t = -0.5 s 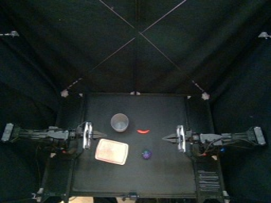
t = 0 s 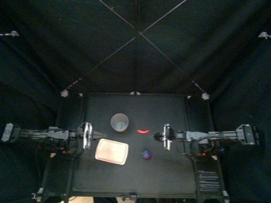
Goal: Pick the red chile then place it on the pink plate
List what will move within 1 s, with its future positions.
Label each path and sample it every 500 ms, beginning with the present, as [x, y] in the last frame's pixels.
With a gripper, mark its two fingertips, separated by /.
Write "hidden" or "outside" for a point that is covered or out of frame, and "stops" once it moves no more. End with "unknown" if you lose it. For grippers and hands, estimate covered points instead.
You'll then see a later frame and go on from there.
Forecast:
robot's right gripper: [151, 138]/[151, 138] [142, 141]/[143, 132] [142, 139]/[144, 130]

